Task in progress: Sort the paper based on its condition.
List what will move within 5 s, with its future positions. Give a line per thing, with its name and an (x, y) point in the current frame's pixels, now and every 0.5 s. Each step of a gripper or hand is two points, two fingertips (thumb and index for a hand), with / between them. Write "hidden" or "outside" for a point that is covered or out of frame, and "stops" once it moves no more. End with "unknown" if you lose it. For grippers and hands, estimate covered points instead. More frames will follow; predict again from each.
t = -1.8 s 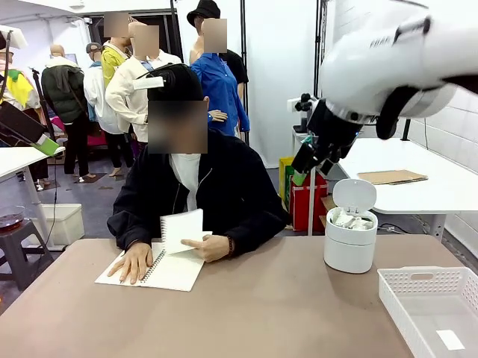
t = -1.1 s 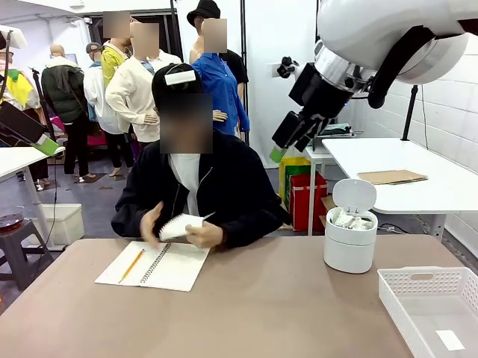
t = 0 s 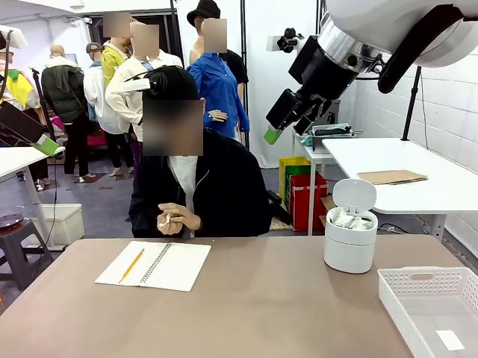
white paper sheet: (168, 221) (182, 218) (217, 222) (241, 237) (261, 258) (281, 280) stops
white paper sheet: (176, 267) (176, 267) (176, 267) (176, 267) (176, 267) (176, 267) (172, 265) (167, 263) (162, 260) (158, 260) (158, 260)
spiral notebook: (154, 266) (154, 266) (154, 266) (154, 266) (154, 266) (154, 266) (148, 266) (142, 265) (137, 264) (131, 266) (131, 266)
orange pencil: (132, 266) (132, 266) (132, 266) (132, 266) (132, 266) (132, 266) (130, 250) (129, 234) (127, 218) (156, 244) (162, 247)
hand on the left: (167, 215)/(174, 226) (176, 201)/(190, 215) (158, 213)/(179, 226) (147, 225)/(161, 233) (142, 233)/(152, 241) (137, 242)/(143, 248) (137, 232)/(140, 238) (137, 222)/(137, 228) (137, 212)/(134, 219) (158, 245)/(164, 256) (165, 247)/(171, 257)
hand on the right: (170, 218)/(159, 207) (178, 210)/(171, 210) (209, 218)/(207, 225) (229, 230)/(234, 235) (245, 248)/(262, 250) (262, 266)/(289, 266) (236, 259)/(253, 262) (210, 251)/(216, 259) (184, 244)/(180, 255) (174, 249)/(167, 257) (178, 248)/(170, 258)
robot's right gripper: (297, 133)/(269, 141) (296, 133)/(268, 141) (296, 133)/(268, 141) (296, 133)/(268, 141) (296, 133)/(268, 141) (296, 133)/(268, 141) (296, 133)/(268, 141) (296, 142)/(268, 150) (300, 156)/(274, 165) (304, 212)/(282, 225) (297, 254)/(278, 270)

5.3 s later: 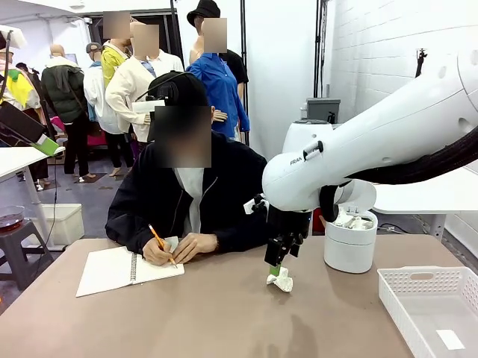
white paper sheet: (280, 280) (280, 280) (280, 280) (280, 280) (280, 280) (277, 279) (279, 265) (307, 272) (328, 268) stops
robot's right gripper: (293, 258)/(274, 275) (296, 258)/(276, 274) (291, 268)/(273, 282) (290, 283)/(272, 299) (289, 283)/(272, 298) (283, 284)/(271, 293) (282, 272)/(270, 281) (311, 223)/(297, 232) (337, 213)/(321, 220) (323, 231)/(306, 237) (327, 245)/(307, 249)

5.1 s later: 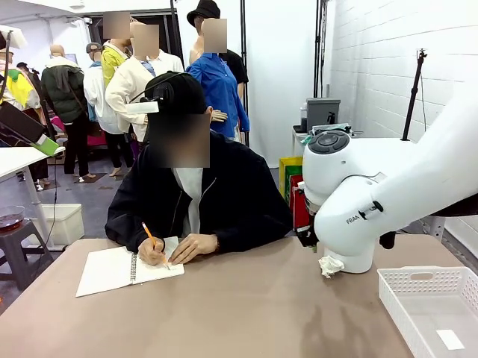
white paper sheet: (331, 266) (331, 266) (331, 266) (331, 266) (331, 266) (330, 266) (328, 265) (321, 262) (319, 240) (341, 213) (349, 216)
white paper sheet: (158, 260) (158, 260) (158, 260) (158, 260) (158, 260) (158, 260) (158, 260) (158, 260) (159, 260) (167, 262) (170, 262)
spiral notebook: (131, 266) (131, 266) (131, 266) (131, 266) (131, 266) (131, 266) (131, 266) (131, 266) (134, 266) (143, 265) (146, 264)
orange pencil: (156, 245) (161, 245) (161, 245) (160, 245) (155, 245) (155, 245) (154, 245) (145, 242) (126, 245) (139, 255) (139, 260)
hand on the left: (160, 248)/(163, 257) (164, 247)/(170, 256) (164, 247)/(170, 256) (164, 247)/(169, 256) (159, 248)/(164, 257) (159, 248)/(163, 257) (157, 247)/(161, 256) (148, 244)/(152, 252) (127, 250)/(121, 259) (139, 259)/(131, 267) (142, 261)/(135, 270)
hand on the right: (177, 248)/(169, 260) (178, 248)/(172, 259) (178, 248)/(171, 259) (178, 248)/(171, 259) (177, 248)/(169, 260) (177, 248)/(169, 260) (177, 248)/(169, 260) (177, 248)/(169, 260) (180, 244)/(172, 257) (183, 240)/(177, 259) (178, 245)/(172, 263)
robot's right gripper: (333, 246)/(313, 250) (338, 260)/(317, 263) (339, 260)/(319, 262) (346, 262)/(314, 267) (350, 265)/(318, 269) (345, 270)/(313, 273) (337, 271)/(315, 273) (326, 269)/(318, 270) (315, 244)/(311, 245) (344, 213)/(340, 214) (353, 214)/(349, 214)

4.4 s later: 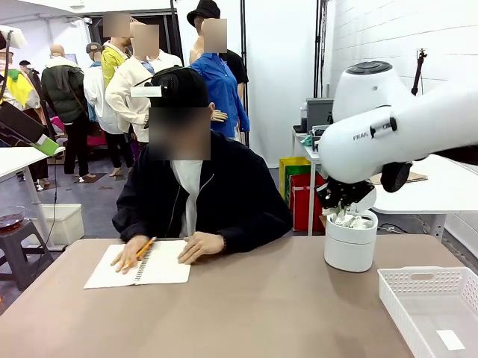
white paper sheet: (340, 213) (347, 216) (355, 219) (360, 221) (357, 218) stops
white paper sheet: (167, 262) (170, 262) (173, 263) (175, 261) (174, 246) (173, 227) (170, 223) (167, 219) (170, 219) (173, 219) (176, 222)
spiral notebook: (142, 265) (146, 264) (149, 264) stops
orange pencil: (139, 254) (139, 259) (139, 264) (140, 268) stops
hand on the left: (138, 259)/(130, 266) (142, 261)/(134, 270) (145, 263)/(139, 273) (148, 264)/(143, 276) (148, 263)/(143, 276) (150, 258)/(145, 272) (157, 231)/(155, 252) (164, 204)/(166, 231) (168, 205)/(171, 229) (172, 207)/(177, 226) (165, 208)/(172, 233)
hand on the right: (184, 239)/(178, 258) (179, 244)/(173, 263) (173, 250)/(168, 267) (169, 252)/(163, 266) (170, 234)/(163, 238) (174, 213)/(166, 213) (176, 218)/(175, 213) (178, 222)/(184, 214) (174, 216)/(171, 216) (170, 209)/(159, 217) (172, 210)/(163, 217)
robot's right gripper: (340, 214)/(336, 215) (350, 214)/(347, 214) (360, 218)/(354, 219) (370, 228)/(347, 230) (371, 207)/(338, 209) (364, 206)/(331, 207) (367, 205)/(335, 206) (363, 196)/(329, 196) (336, 173)/(304, 168) (302, 154)/(276, 150) (276, 134)/(249, 131)

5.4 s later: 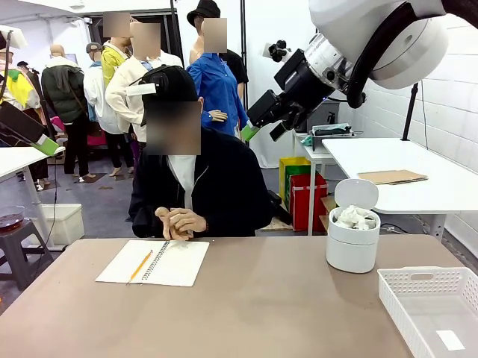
white paper sheet: (179, 225) (195, 221) (235, 239) (276, 258) (276, 285) (273, 282) stops
spiral notebook: (153, 263) (153, 263) (153, 263) (153, 263) (153, 263) (153, 263) (153, 263) (144, 264) (134, 265) stops
orange pencil: (140, 268) (140, 268) (140, 268) (140, 268) (140, 268) (140, 268) (140, 268) (144, 259) (150, 248) (155, 247) (157, 248)
hand on the left: (160, 210)/(167, 238) (167, 208)/(171, 233) (154, 223)/(155, 241) (141, 238)/(139, 249) (139, 239)/(141, 250) (137, 243)/(135, 252) (141, 258)/(129, 272) (148, 256)/(142, 270) (155, 250)/(159, 261) (160, 248)/(168, 257) (163, 250)/(169, 258)
hand on the right: (173, 211)/(167, 217) (184, 208)/(187, 215) (224, 230)/(230, 238) (264, 253)/(273, 261) (264, 281)/(277, 277) (212, 251)/(219, 255) (198, 257)/(197, 265) (189, 255)/(186, 264) (178, 250)/(175, 259) (176, 249)/(170, 259) (177, 249)/(170, 259)
robot's right gripper: (271, 139)/(244, 138) (271, 137)/(245, 135) (271, 137)/(245, 135) (271, 137)/(245, 135) (271, 137)/(245, 135) (272, 142)/(246, 140) (278, 182)/(250, 183) (279, 214)/(252, 217) (284, 240)/(257, 251) (285, 236)/(259, 249) (284, 244)/(259, 257)

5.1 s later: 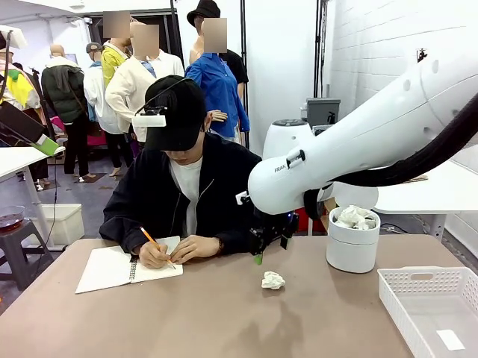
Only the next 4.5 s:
white paper sheet: (273, 281) (273, 281) (272, 281) (272, 280) (273, 280) (277, 272) (296, 241) (323, 207) (345, 207) (354, 214)
orange pencil: (158, 248) (157, 248) (156, 248) (155, 248) (154, 248) (154, 248) (152, 248) (151, 248) (151, 248) (147, 248)
hand on the left: (164, 250)/(170, 258) (162, 250)/(168, 258) (161, 250)/(167, 258) (160, 250)/(167, 258) (160, 250)/(166, 258) (159, 250)/(165, 258) (157, 250)/(163, 259) (155, 251)/(161, 259) stops
robot's right gripper: (283, 249)/(258, 263) (279, 269)/(255, 283) (282, 283)/(259, 298) (282, 277)/(259, 292) (279, 279)/(261, 291) (274, 277)/(266, 282) (290, 237)/(287, 238) (319, 205)/(315, 207) (339, 205)/(336, 207) (349, 212)/(346, 214)

